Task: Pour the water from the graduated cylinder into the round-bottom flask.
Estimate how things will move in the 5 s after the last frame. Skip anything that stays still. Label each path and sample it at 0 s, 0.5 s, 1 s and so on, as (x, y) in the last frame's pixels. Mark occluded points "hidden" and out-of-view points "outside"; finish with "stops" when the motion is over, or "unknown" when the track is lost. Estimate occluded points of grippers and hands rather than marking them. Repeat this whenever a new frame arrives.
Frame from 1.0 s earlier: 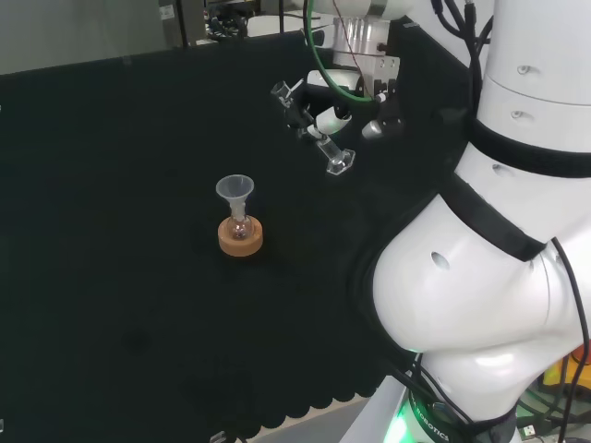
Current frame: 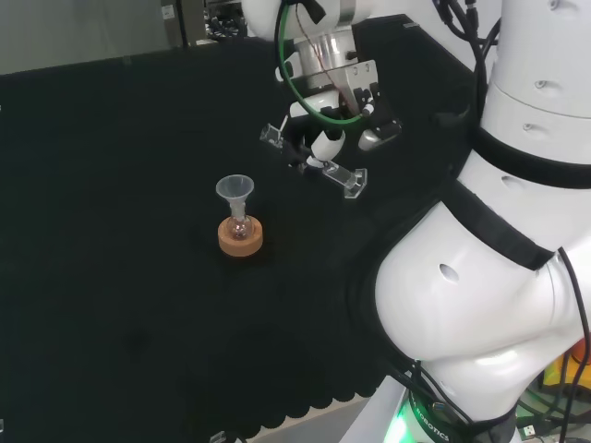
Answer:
clear graduated cylinder: (313, 160) (312, 168) (313, 176) (311, 178) (309, 178) (307, 179) (305, 179) (303, 178) (301, 177) stops
robot's hand: (306, 167) (307, 180) (309, 186) (308, 189) (302, 189) (302, 192) (303, 189) (303, 188) (300, 187) stops

